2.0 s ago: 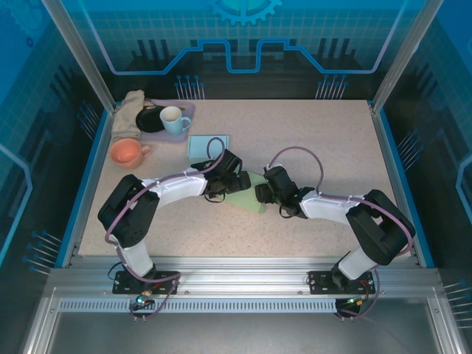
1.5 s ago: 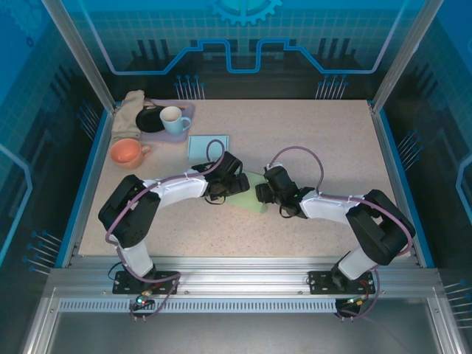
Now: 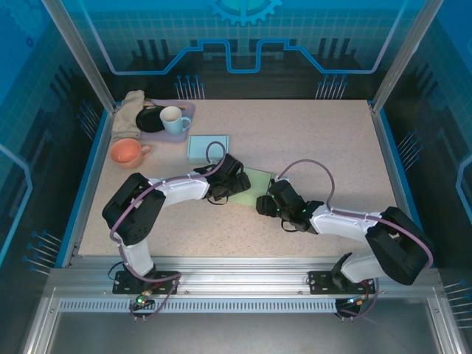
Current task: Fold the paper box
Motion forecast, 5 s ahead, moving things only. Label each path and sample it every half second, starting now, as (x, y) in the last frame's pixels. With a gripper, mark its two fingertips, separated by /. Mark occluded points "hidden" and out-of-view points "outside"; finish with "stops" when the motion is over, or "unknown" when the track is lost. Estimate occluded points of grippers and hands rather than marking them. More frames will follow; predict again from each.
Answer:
robot's right gripper: (260, 202)/(273, 202) (257, 204)/(267, 204) (253, 202)/(264, 202) (262, 199)/(275, 199) (252, 204)/(265, 205) (256, 202)/(267, 202) (255, 203)/(266, 203) (257, 202)/(266, 202) (259, 200)/(269, 200) (263, 197)/(272, 196) (274, 186)/(283, 186)

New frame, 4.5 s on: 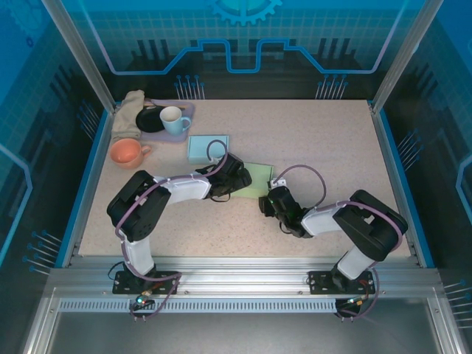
green paper box: (251, 181) (253, 180) (253, 184) (252, 185) (251, 187) (254, 187) (255, 190) (256, 190) stops
robot's left gripper: (227, 187)/(245, 180) (231, 188)/(249, 182) (234, 198)/(256, 194) (227, 190)/(250, 189) (235, 172)/(255, 177) (251, 174)/(267, 180) (239, 176)/(259, 179) (226, 191)/(247, 192) (233, 196)/(254, 198) (239, 192)/(258, 190) (216, 190)/(236, 184)
robot's right gripper: (263, 198)/(272, 196) (274, 186)/(283, 186) (277, 180)/(284, 182) (277, 183)/(279, 184) (277, 185)/(277, 185) (276, 185)/(276, 185) (278, 186)/(278, 186) (270, 199)/(270, 199) (271, 214)/(271, 214) (260, 210)/(260, 210) (267, 191)/(279, 192)

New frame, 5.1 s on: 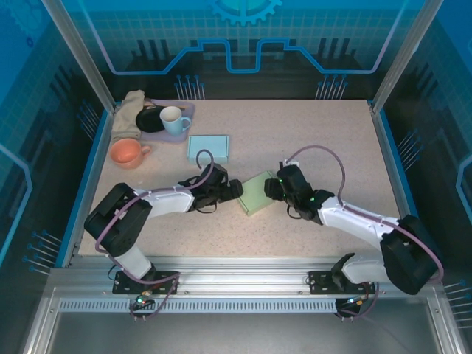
green paper box: (259, 192) (260, 193) (267, 179) (268, 159) (267, 156) stops
robot's left gripper: (218, 195)/(238, 190) (232, 197)/(249, 191) (243, 175)/(257, 169) (248, 147)/(263, 143) (246, 136)/(265, 132) (208, 132)/(234, 130) (128, 175)/(155, 166) (130, 179)/(155, 170) (146, 167)/(171, 163) stops
robot's right gripper: (270, 183)/(283, 184) (275, 179)/(288, 179) (278, 172)/(289, 175) (278, 155)/(287, 159) (280, 152)/(290, 157) (310, 144)/(336, 149) (317, 162)/(343, 165) (308, 169)/(333, 167) (308, 164)/(333, 162) stops

